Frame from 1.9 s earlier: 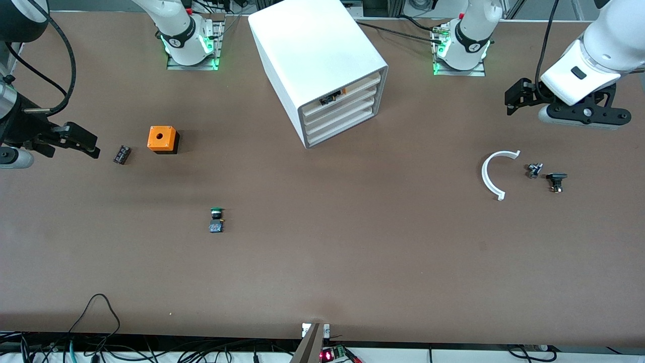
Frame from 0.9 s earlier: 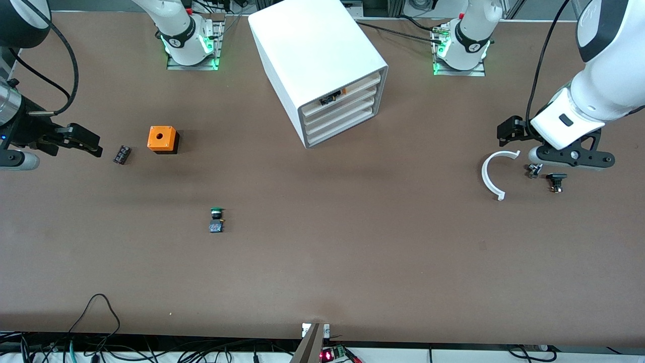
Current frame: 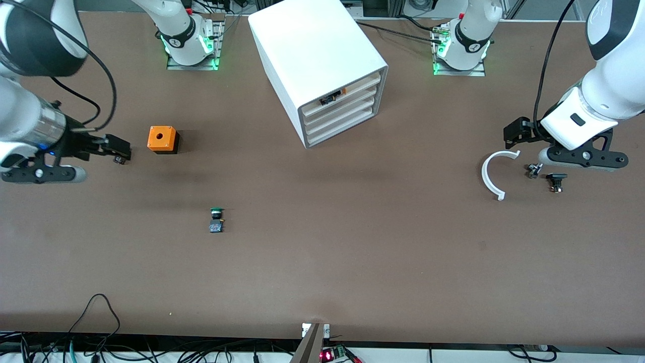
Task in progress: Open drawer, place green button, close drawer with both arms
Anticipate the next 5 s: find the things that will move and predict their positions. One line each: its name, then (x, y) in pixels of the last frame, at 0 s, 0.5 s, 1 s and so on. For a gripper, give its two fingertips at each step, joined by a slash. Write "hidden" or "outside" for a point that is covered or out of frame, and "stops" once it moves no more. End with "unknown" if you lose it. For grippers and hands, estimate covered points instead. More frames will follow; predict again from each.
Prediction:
green button: (216, 220) (216, 220) (216, 220) (216, 220) (216, 220) (216, 220) (216, 220) (216, 220) (214, 221) (209, 212) (207, 196)
robot's left gripper: (507, 145)/(548, 150) (506, 145)/(547, 150) (501, 141)/(541, 146) (464, 125)/(497, 134) (423, 128)/(443, 144) (396, 136)/(404, 153) (380, 130)/(382, 141) (366, 123)/(367, 131) (355, 116)/(357, 123) (350, 108)/(351, 116) (344, 108)/(345, 110)
robot's right gripper: (90, 158)/(128, 157) (131, 186)/(167, 183) (163, 207)/(195, 204) (185, 217)/(214, 213) (195, 226)/(222, 223) (201, 229)/(227, 227) (208, 230)/(224, 229) (211, 230)/(222, 229) (209, 232)/(220, 232) (201, 221)/(213, 221) (194, 201)/(206, 206)

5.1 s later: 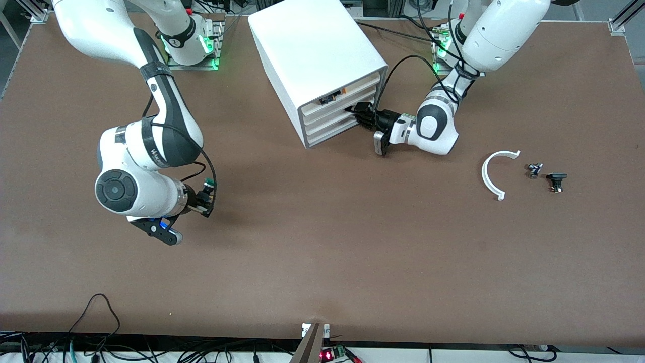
green button: (207, 194) (233, 191) (255, 189) (293, 177) (331, 166) (365, 156) (369, 161) stops
white drawer: (322, 90) (328, 98) (348, 128) (351, 133) (354, 137) stops
robot's left gripper: (344, 108)/(345, 110) (350, 117)/(350, 118) (372, 148)/(373, 149) (384, 161)/(386, 165) (416, 163)/(422, 175) (477, 151)/(486, 164) (520, 137)/(547, 149) (537, 161)/(575, 173) (540, 166)/(577, 176) (538, 180)/(576, 183) (496, 204)/(530, 202)
robot's right gripper: (196, 199)/(207, 205) (219, 192)/(227, 202) (242, 189)/(249, 200) (290, 172)/(297, 183) (336, 154)/(342, 165) (353, 159)/(358, 169) (359, 162)/(364, 171) (354, 163)/(365, 183) (330, 185)/(349, 204) (267, 211)/(294, 224) (207, 231)/(235, 238)

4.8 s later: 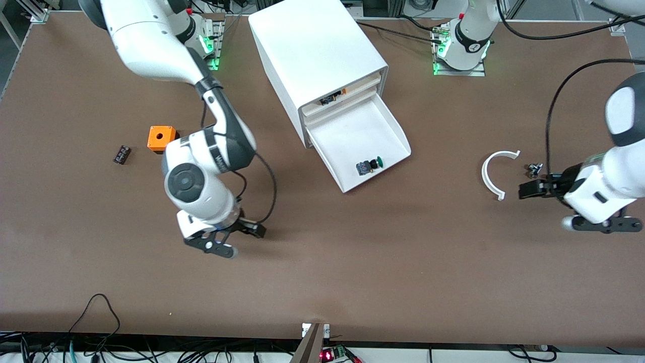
green button: (370, 165) (370, 165) (370, 165) (368, 164) (357, 150) (343, 129) (338, 118) hidden (336, 115) stops
white drawer: (356, 140) (356, 140) (356, 140) (354, 138) (343, 124) (330, 103) (324, 92) stops
robot's left gripper: (520, 195)/(557, 196) (449, 212)/(478, 204) (399, 198)/(424, 186) (374, 184)/(398, 174) (356, 167)/(381, 159) (340, 143)/(364, 136) (335, 131)/(359, 125) (333, 129)/(357, 123) (368, 149)/(398, 147) (435, 164)/(471, 170) (511, 153)/(552, 161)
robot's right gripper: (228, 226)/(256, 235) (173, 237)/(202, 241) (111, 231)/(142, 231) (84, 195)/(118, 196) (73, 150)/(108, 153) (67, 133)/(105, 135) (59, 129)/(100, 130) (51, 128)/(93, 128) (49, 128)/(92, 129) (44, 130)/(87, 131) (44, 131)/(88, 132)

